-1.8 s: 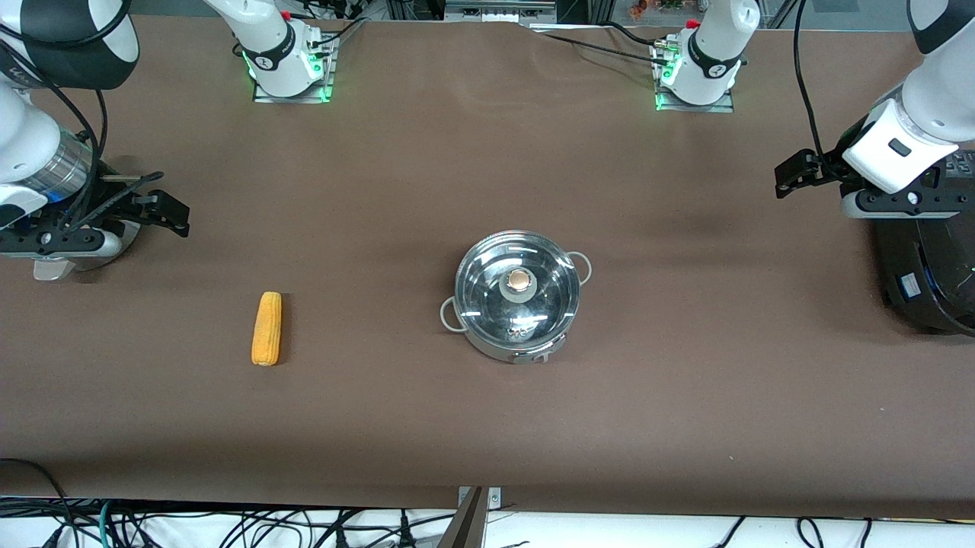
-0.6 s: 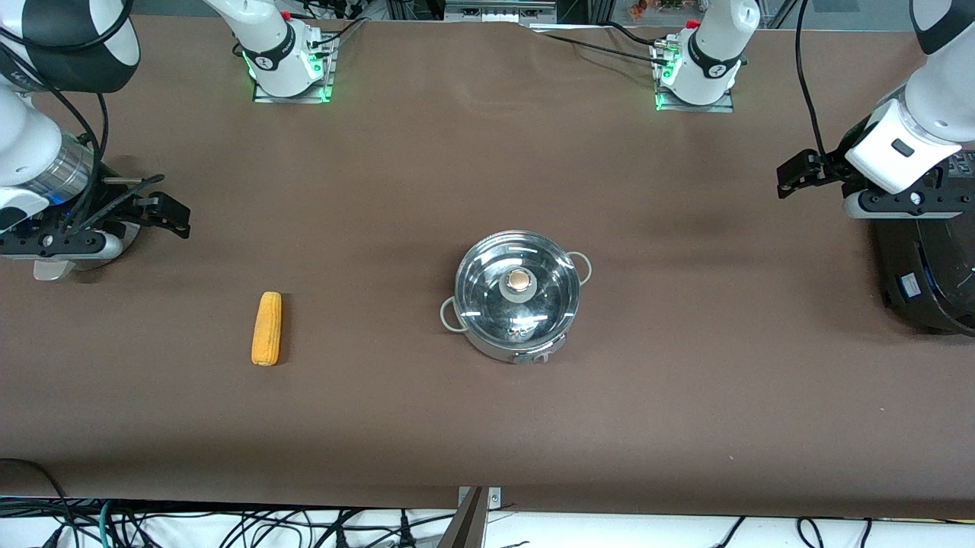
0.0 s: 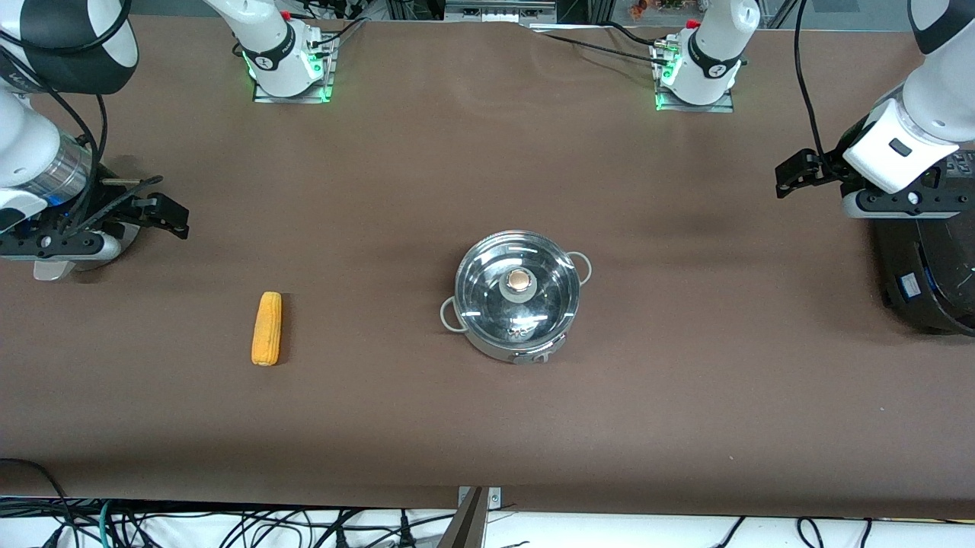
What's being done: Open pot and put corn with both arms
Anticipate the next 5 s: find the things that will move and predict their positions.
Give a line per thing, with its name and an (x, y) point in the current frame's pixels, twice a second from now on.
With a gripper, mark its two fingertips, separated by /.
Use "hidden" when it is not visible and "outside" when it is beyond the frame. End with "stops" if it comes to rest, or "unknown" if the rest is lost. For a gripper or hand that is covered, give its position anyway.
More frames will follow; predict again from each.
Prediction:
robot's left gripper: (780, 191)/(840, 192) (778, 191)/(838, 192) (776, 191)/(836, 192) (712, 187)/(774, 197) (628, 209)/(684, 222) (544, 249)/(598, 252) (508, 268)/(558, 269) (497, 278)/(544, 279) (492, 280)/(534, 281) (505, 284)/(529, 285) (513, 270)/(538, 271)
robot's right gripper: (125, 233)/(183, 233) (125, 233)/(184, 233) (125, 233)/(183, 233) (131, 239)/(189, 239) (183, 294)/(233, 293) (231, 333)/(274, 332) (250, 347)/(291, 345) (254, 349)/(293, 347) (265, 351)/(286, 349) (260, 352)/(288, 348) (253, 352)/(293, 344)

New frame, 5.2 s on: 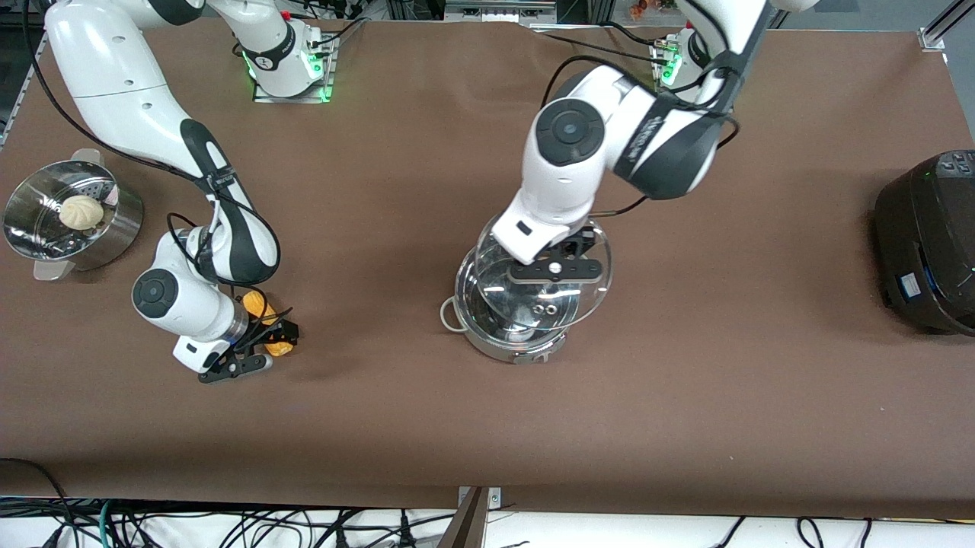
yellow corn cob: (267, 323) (269, 317) (301, 302) (389, 290) (477, 278) (496, 279) (504, 283) (504, 296) stops
glass pot lid with knob: (542, 271) (632, 280) (693, 290) (697, 297) (702, 304) stops
robot's left gripper: (527, 258)/(554, 258) (630, 275)/(658, 279) (693, 294)/(719, 300) (707, 303)/(728, 311) (698, 296)/(725, 306) (724, 272)/(769, 289) (765, 225)/(821, 239) (797, 198)/(859, 209) (823, 205)/(884, 212) (819, 187)/(879, 188) (819, 188)/(879, 188)
robot's right gripper: (254, 351)/(293, 341) (263, 341)/(285, 333) (292, 309)/(311, 305) (429, 244)/(449, 244) (475, 289)/(493, 292) (491, 295)/(508, 298) (493, 295)/(509, 297) (482, 290)/(524, 296) (428, 294)/(476, 297) (284, 295)/(339, 299) (158, 252)/(212, 262)

